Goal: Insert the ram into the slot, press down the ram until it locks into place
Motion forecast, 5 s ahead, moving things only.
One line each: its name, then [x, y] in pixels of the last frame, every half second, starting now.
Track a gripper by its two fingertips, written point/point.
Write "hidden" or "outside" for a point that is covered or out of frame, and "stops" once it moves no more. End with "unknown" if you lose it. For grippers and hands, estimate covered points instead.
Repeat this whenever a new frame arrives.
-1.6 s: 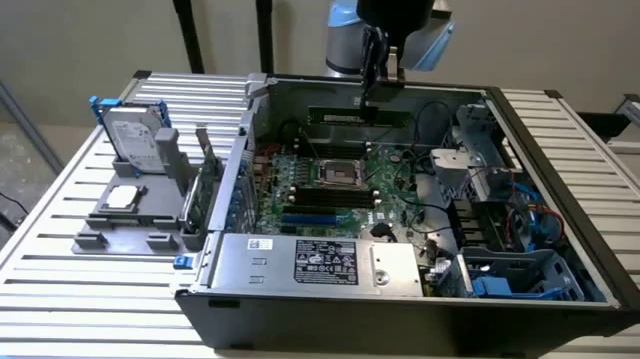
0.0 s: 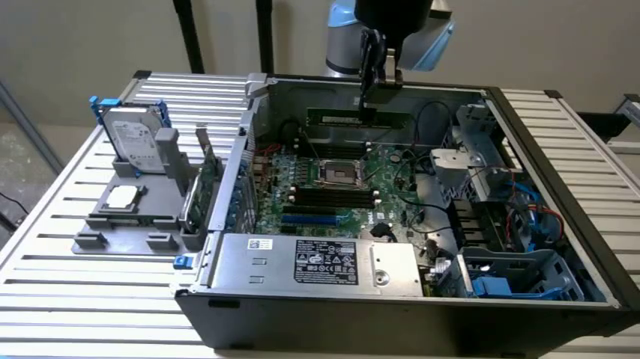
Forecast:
green RAM stick: [356, 119] [350, 124] [345, 129] [340, 135] [340, 139] [340, 144] [340, 149] [342, 154] [344, 159] [343, 163] [342, 167]
gripper: [365, 115]/[366, 117] [358, 121]/[359, 122] [351, 126]/[351, 127] [348, 131]/[348, 133] [347, 136]/[347, 138] [346, 141]/[346, 143] [346, 146]/[346, 148] [349, 151]/[350, 153] [351, 156]/[351, 157] [350, 160]/[351, 162] [350, 165]/[350, 166]

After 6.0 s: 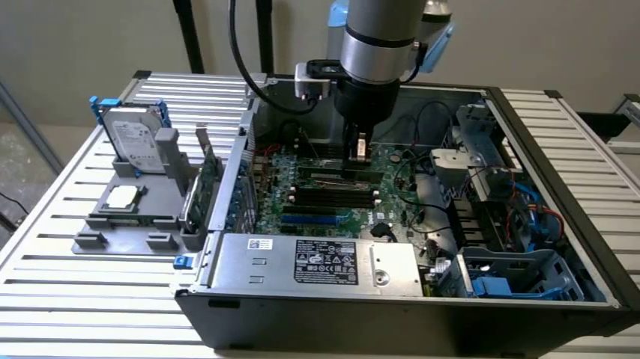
green RAM stick: [340, 176] [338, 180] [336, 184] [335, 187] [335, 190] stops
gripper: [347, 173]/[347, 175] [345, 178]/[345, 179] [343, 181]/[343, 183] [342, 185]/[342, 187] [341, 188]/[341, 190] [340, 191]/[340, 192] stops

